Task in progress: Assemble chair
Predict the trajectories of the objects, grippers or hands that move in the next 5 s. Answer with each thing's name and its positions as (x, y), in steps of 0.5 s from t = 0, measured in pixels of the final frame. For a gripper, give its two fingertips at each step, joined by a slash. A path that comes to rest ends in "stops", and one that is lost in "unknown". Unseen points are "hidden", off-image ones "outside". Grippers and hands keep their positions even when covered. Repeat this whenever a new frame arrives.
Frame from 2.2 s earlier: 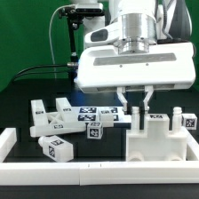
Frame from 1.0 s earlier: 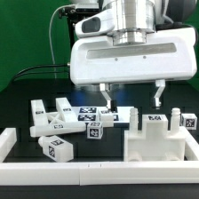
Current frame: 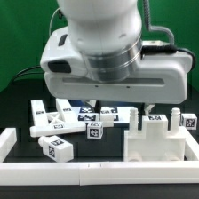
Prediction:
white chair seat: (155, 142) (153, 142) (153, 142) (150, 142) (147, 141) (143, 141) (149, 138) (158, 134) (148, 128) (150, 129) (154, 135)
gripper: (101, 111)/(139, 113) (98, 116)/(136, 117) (104, 112)/(142, 112) (106, 114)/(144, 115) (107, 112)/(138, 114) (119, 112)/(127, 113) (135, 94)/(142, 93) (130, 101)/(137, 101) (126, 100)/(132, 99) (123, 102)/(130, 101) (125, 109)/(131, 109)

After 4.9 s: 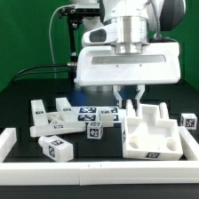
white chair seat: (151, 133) (163, 141) (165, 146) (159, 150) stops
gripper: (126, 109)/(132, 108) (132, 117)/(138, 117) (137, 127)/(143, 127) (126, 128)/(154, 127) (114, 116)/(147, 114) (97, 118)/(131, 115) (61, 133)/(95, 129) (47, 141)/(81, 137) (44, 142)/(78, 138) (57, 132)/(91, 128) (38, 152)/(71, 147)

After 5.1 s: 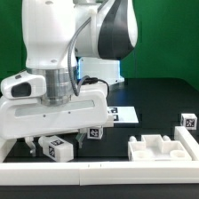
white chair leg: (57, 149) (58, 147) (77, 136) (108, 120) (131, 110) (143, 114) (149, 120) stops
gripper: (38, 154)/(72, 149) (45, 154)/(65, 151) (77, 126)/(91, 125) (91, 117)/(105, 116) (134, 113)/(147, 113) (135, 120)/(147, 121) (140, 124)/(156, 124) (133, 116)/(161, 116) (133, 116)/(162, 117) (133, 119)/(162, 119) (136, 118)/(165, 116)

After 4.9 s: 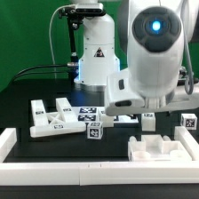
white chair leg: (148, 120) (148, 120) (149, 120) (151, 115) (157, 107) (165, 102) (176, 105) (181, 110) (179, 117) (182, 124) (183, 133)
gripper: (137, 118)/(165, 115) (137, 119)/(165, 120) (135, 121)/(162, 123) (143, 121)/(156, 122) (150, 108)/(164, 108) (163, 90)/(179, 89) (164, 103)/(180, 101) (173, 100)/(189, 99) (170, 104)/(186, 103) (173, 112)/(189, 111) (176, 122)/(192, 121)

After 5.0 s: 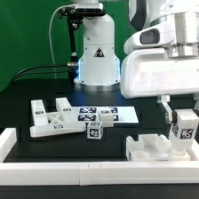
white chair seat: (156, 151) (155, 151) (151, 150) (151, 150) (151, 150) (152, 150) (160, 151) (164, 151) stops
white chair leg: (183, 133) (182, 135) (176, 134) (174, 134) (174, 134) (175, 134) (181, 135) (184, 136) (186, 137) stops
gripper: (176, 122)/(192, 121) (175, 125)/(191, 124) (169, 124)/(184, 123) (163, 124)/(190, 122) (159, 131)/(196, 128) (166, 130)/(187, 129) (177, 131)/(192, 133) (178, 131)/(189, 134) (182, 131)/(187, 135) (176, 127)/outside (172, 130)/outside

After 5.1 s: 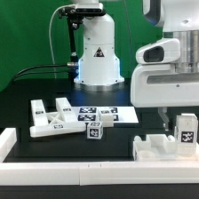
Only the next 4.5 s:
white chair leg: (187, 137) (188, 138) (190, 138) (189, 139) (188, 140) stops
gripper: (172, 130)/outside (182, 128)/outside (191, 130)/outside (178, 130)/outside (170, 131)/outside (181, 131)/outside (184, 129)/(197, 134) (188, 129)/(192, 135) (180, 124)/outside (174, 127)/outside

